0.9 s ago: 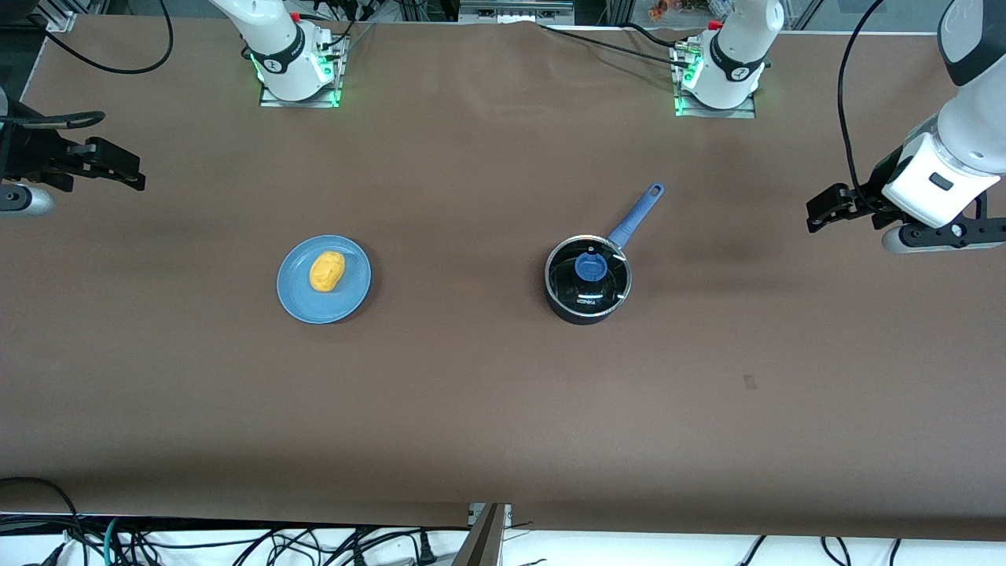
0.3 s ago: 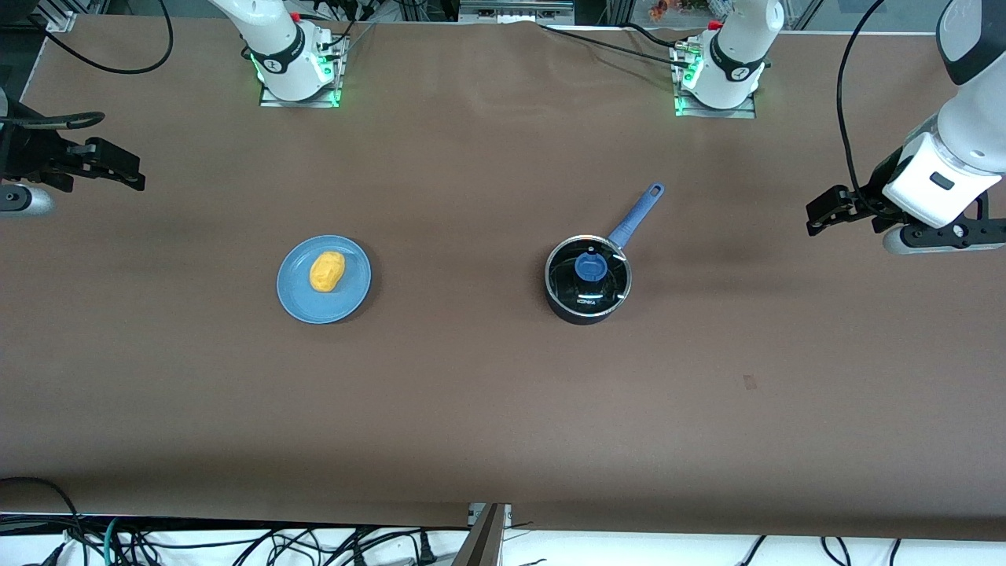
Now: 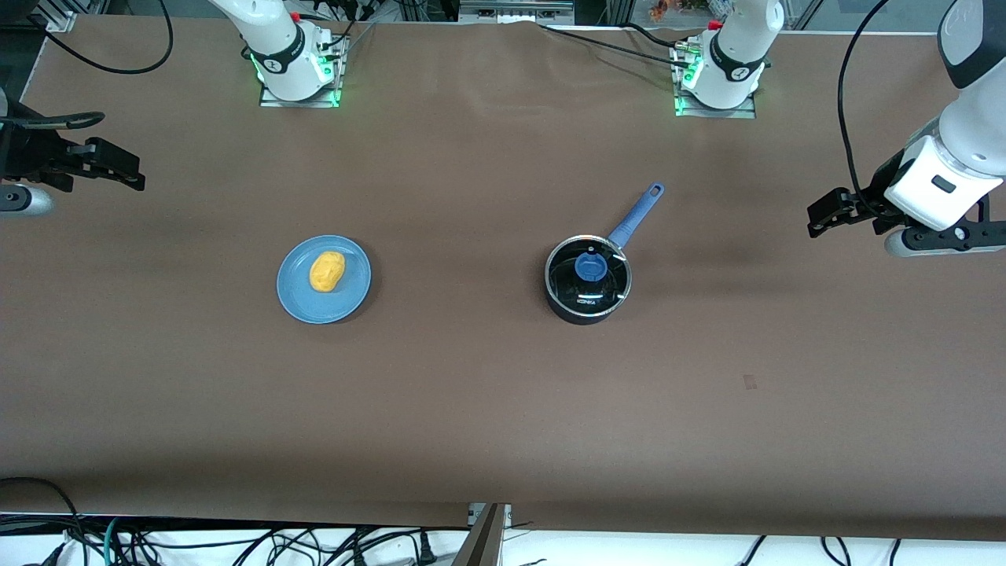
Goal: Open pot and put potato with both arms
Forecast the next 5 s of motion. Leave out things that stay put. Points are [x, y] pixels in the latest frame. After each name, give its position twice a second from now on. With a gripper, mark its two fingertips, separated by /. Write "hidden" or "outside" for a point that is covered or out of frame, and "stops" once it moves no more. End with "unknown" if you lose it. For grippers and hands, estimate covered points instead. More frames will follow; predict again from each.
glass lid with blue knob: [588, 275] [588, 275] [588, 275] [588, 275] [588, 275] [588, 275] [588, 275] [588, 275] [588, 275] [593, 277] [625, 291]
robot's left gripper: [812, 232]/[871, 228] [814, 236]/[873, 231] [815, 228]/[874, 224] [812, 218]/[871, 214] [729, 214]/[782, 209] [599, 235]/[645, 227] [559, 248]/[604, 241] [563, 259]/[606, 255] [562, 261]/[606, 259] [575, 265]/[601, 263] [608, 281]/[627, 280]
robot's right gripper: [75, 186]/[140, 184] [73, 186]/[139, 185] [72, 185]/[138, 185] [70, 192]/[136, 191] [69, 192]/[136, 191] [70, 192]/[136, 191] [72, 195]/[138, 194] [76, 197]/[141, 196] [108, 219]/[168, 217] [220, 254]/[268, 265] [268, 255]/[302, 277]

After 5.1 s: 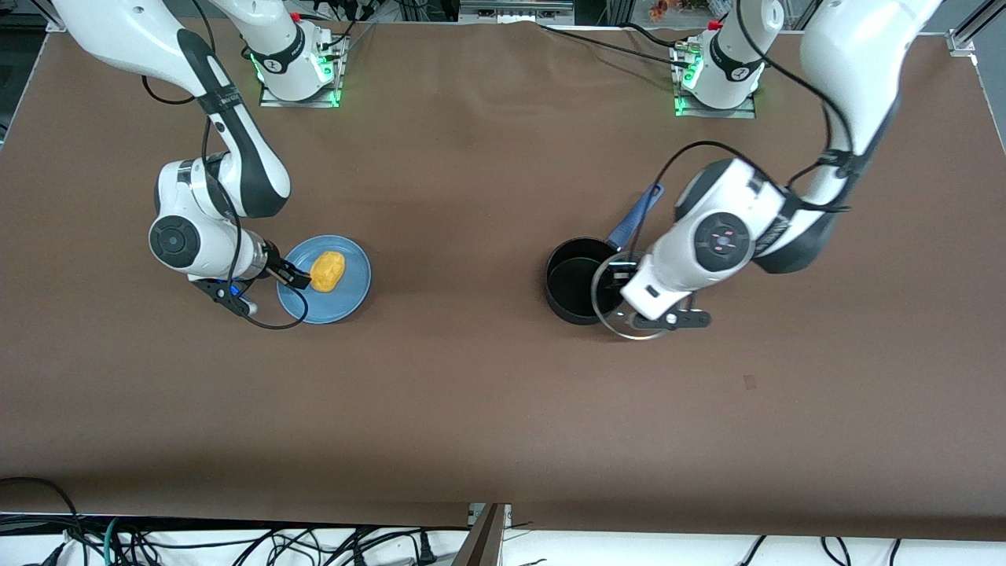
yellow potato: [327, 270] [327, 270] [328, 271] [352, 270] [423, 264] [532, 261] [580, 275] [592, 297] stops
glass lid with blue knob: [635, 296] [722, 289] [794, 279] [807, 288] [800, 300] stops
robot's left gripper: [625, 283]/[644, 283] [718, 277]/[738, 281] [796, 261]/[814, 267] [798, 278]/[814, 286] [791, 286]/[815, 297] [801, 290]/[843, 307] [829, 288]/[878, 307] [810, 248]/[869, 265] [800, 238]/[859, 245] [808, 238]/[867, 243] [807, 227]/[868, 231]
robot's right gripper: [271, 254]/[304, 277] [291, 257]/[322, 282] [308, 263]/[339, 287] [319, 269]/[338, 284] [381, 272]/[403, 285] [534, 247]/[559, 257] [572, 274]/[594, 283] [561, 277]/[594, 290] [477, 271]/[524, 281] [243, 252]/[301, 252] [118, 191]/[181, 200]

